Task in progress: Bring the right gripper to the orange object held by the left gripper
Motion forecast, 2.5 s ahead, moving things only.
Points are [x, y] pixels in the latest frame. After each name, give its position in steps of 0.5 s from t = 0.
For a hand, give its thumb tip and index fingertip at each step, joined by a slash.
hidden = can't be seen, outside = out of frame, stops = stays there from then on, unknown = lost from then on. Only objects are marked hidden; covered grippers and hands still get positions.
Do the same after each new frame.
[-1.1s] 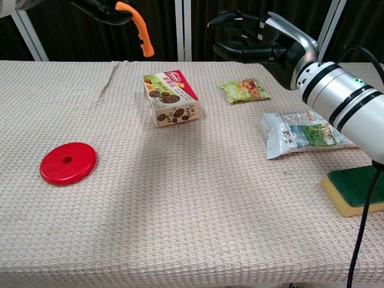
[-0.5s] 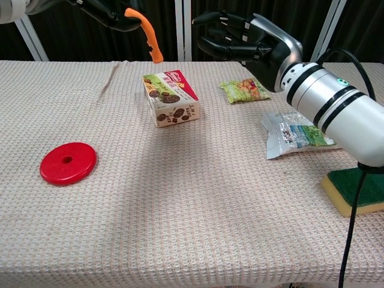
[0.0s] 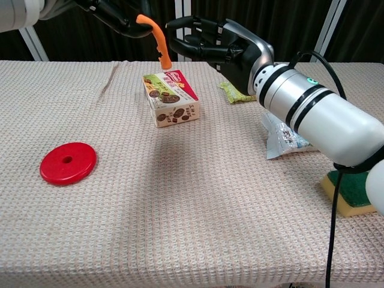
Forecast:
orange modelling clay strip: [160, 38] [161, 44] [161, 47] [161, 50] [162, 47] [157, 43]
left robot hand: [151, 29]/[149, 20] [152, 34]/[151, 25] [152, 37]/[151, 28] [151, 36]/[149, 27] [147, 31]/[147, 23] [138, 23]/[140, 14]
right robot hand: [170, 43]/[167, 26] [166, 48]/[166, 39] [162, 52]/[166, 43] [162, 53]/[167, 46] [168, 54]/[174, 48] [182, 56]/[188, 52]

